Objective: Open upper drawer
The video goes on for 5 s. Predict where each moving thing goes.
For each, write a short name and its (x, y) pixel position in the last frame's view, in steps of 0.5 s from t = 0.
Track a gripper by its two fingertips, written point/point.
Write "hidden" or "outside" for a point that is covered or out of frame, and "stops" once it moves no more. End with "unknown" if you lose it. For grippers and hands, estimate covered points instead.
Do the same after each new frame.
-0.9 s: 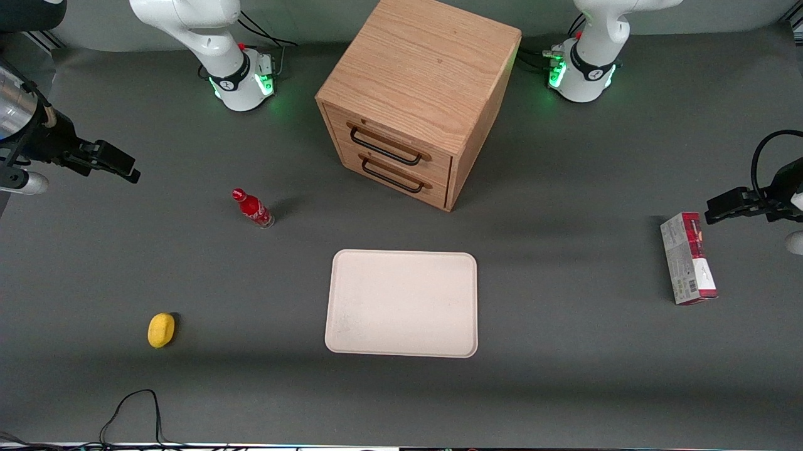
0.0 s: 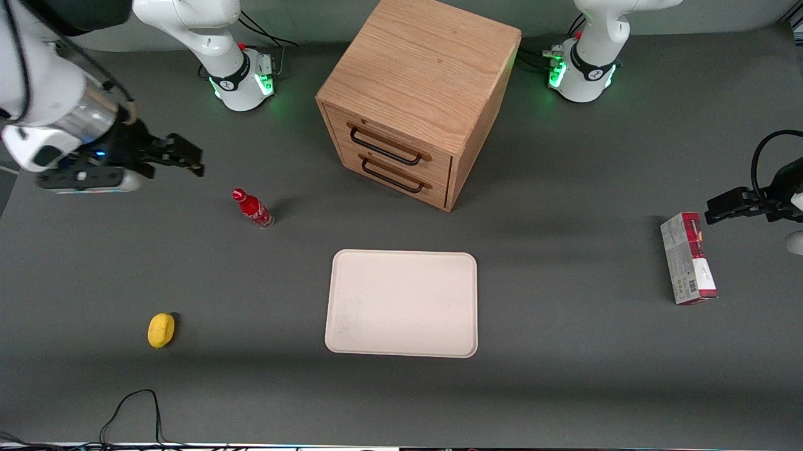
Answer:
wooden upper drawer with black handle: (410, 101) (410, 101) (410, 101) (410, 101) (410, 101) (402, 115) (389, 139) (377, 160) (367, 178) (361, 188) (361, 188)
gripper: (147, 171)/(196, 169) (270, 154)/(313, 133) (334, 155)/(360, 120) (350, 166)/(369, 131) (357, 173)/(374, 139) (354, 182)/(371, 149) (330, 218)/(348, 184) (301, 257)/(321, 223) (291, 275)/(312, 241) (269, 282)/(294, 243) (188, 228)/(236, 208)

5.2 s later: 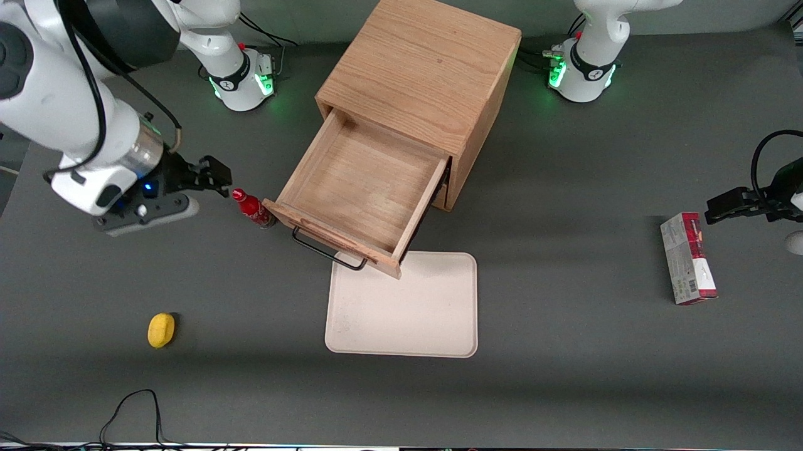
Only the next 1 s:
gripper: (167, 203)/(218, 190) (104, 139)/(154, 140) (92, 140)/(141, 142)

